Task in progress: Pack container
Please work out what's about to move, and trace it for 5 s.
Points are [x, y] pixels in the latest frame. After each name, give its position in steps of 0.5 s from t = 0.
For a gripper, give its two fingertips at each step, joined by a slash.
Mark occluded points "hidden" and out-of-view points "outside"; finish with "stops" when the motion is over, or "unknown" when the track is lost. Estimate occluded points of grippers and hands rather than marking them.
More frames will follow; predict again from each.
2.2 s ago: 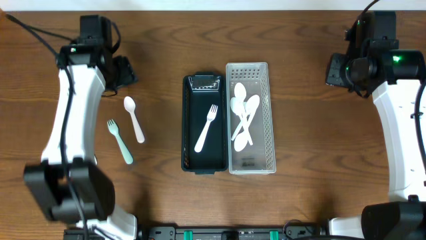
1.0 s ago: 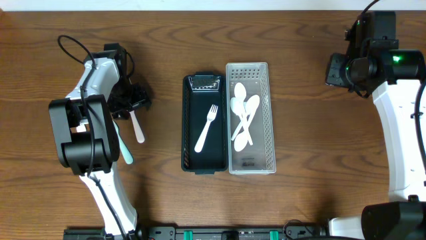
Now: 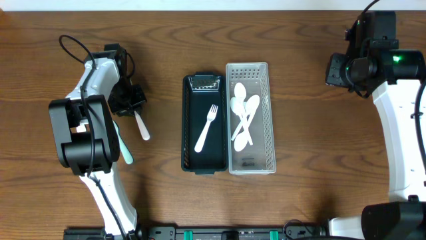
white plastic spoon: [137, 118] [163, 100] [196, 107] [212, 125] [214, 130] stops
mint green plastic fork: [120, 141] [120, 141] [120, 141] [120, 141] [120, 141] [120, 141] [120, 141] [120, 141] [121, 141] [124, 135] [144, 122]
robot's left gripper: [136, 115]/[138, 114] [150, 94]/[152, 94] [206, 98]/[208, 98] [200, 110]/[213, 112] [106, 88]/[133, 81] [100, 126]/[122, 115] [109, 130]/[129, 120] [106, 133]/[125, 123] [111, 129]/[119, 125] [113, 130]/[118, 127] [135, 92]/[141, 91]

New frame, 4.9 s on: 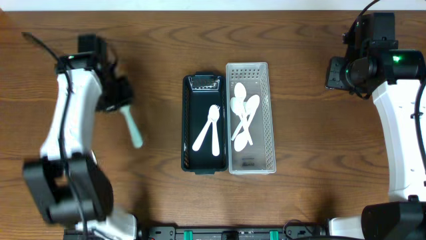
mint green plastic fork: [130, 123] [198, 116] [204, 139] [203, 145] stops
white plastic fork: [87, 143] [87, 143] [87, 143] hidden [87, 143] [87, 143] [87, 143] [91, 139] [100, 132] [108, 124] [144, 122]
robot's left gripper: [122, 105]/[128, 103] [197, 94]/[204, 95] [200, 110]/[215, 112] [99, 81]/[127, 72] [46, 119]/[68, 103] [66, 130]/[87, 117] [73, 133]/[94, 121] [78, 132]/[90, 126] [81, 131]/[88, 127] [93, 126]/[99, 123] [157, 85]/[165, 85]

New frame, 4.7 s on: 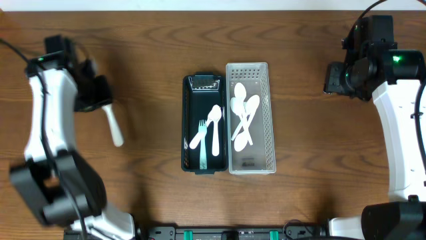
white plastic fork: [111, 121] [166, 123] [200, 126] [201, 130] [203, 135] stops
robot's left gripper: [105, 102]/[112, 100] [188, 90]/[195, 91] [200, 107]/[212, 110] [186, 97]/[210, 103] [128, 60]/[166, 62] [95, 70]/[138, 68] [99, 137]/[137, 133] [101, 149]/[139, 145] stops
robot's right gripper: [327, 82]/[347, 85] [327, 82]/[348, 85] [326, 83]/[348, 86] [319, 70]/[344, 72] [293, 31]/[332, 30] [305, 47]/[347, 44] [321, 118]/[361, 120] [318, 144]/[357, 146] [318, 159]/[356, 160] [327, 151]/[366, 156] [314, 133]/[351, 134]

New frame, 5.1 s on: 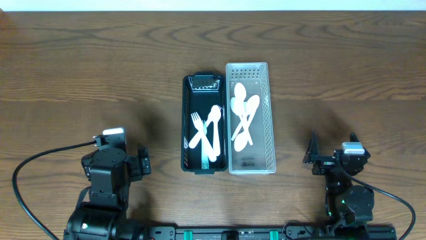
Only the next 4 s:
robot's left gripper: [101, 149]/[139, 146] [101, 149]/[139, 146] [101, 149]/[139, 146] [96, 150]/[134, 145] [86, 152]/[125, 143] [100, 140]/[136, 132] [94, 141]/[130, 132] stops

